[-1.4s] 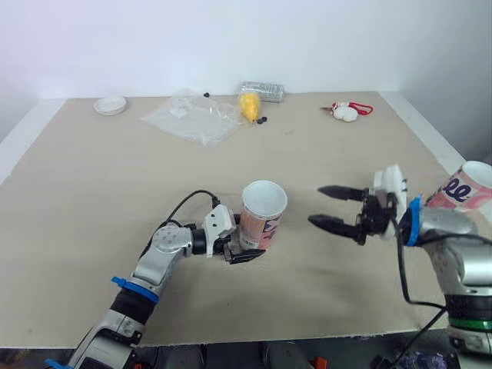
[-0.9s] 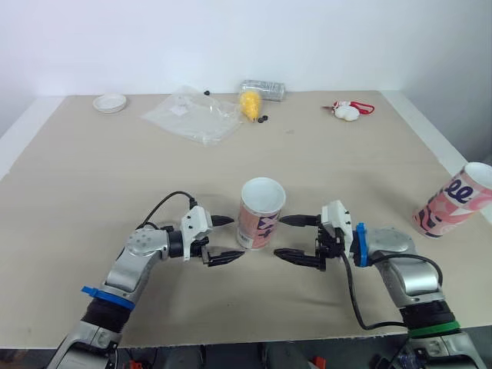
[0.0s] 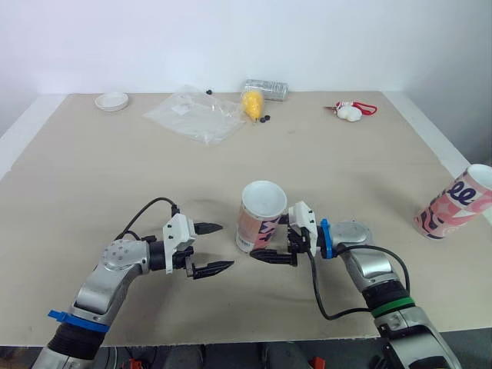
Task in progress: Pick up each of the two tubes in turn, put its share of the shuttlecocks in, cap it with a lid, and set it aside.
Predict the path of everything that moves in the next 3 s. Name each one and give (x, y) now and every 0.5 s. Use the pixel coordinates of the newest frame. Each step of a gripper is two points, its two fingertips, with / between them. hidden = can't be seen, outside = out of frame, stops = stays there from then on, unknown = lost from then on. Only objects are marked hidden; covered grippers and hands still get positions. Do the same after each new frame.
pink shuttlecock tube with X pattern and white lid: (260, 216) (256, 217) (252, 218) (282, 211) (364, 193) (396, 189) (394, 195)
left gripper: (224, 227)/(234, 262) (225, 226)/(236, 262) (225, 226)/(237, 262) (229, 225)/(241, 261) (237, 224)/(249, 261) stops
right gripper: (257, 220)/(249, 254) (250, 222)/(243, 253) (244, 225)/(236, 252) (272, 218)/(260, 240) (353, 199)/(329, 211) (385, 196)/(355, 205) (384, 204)/(353, 214)

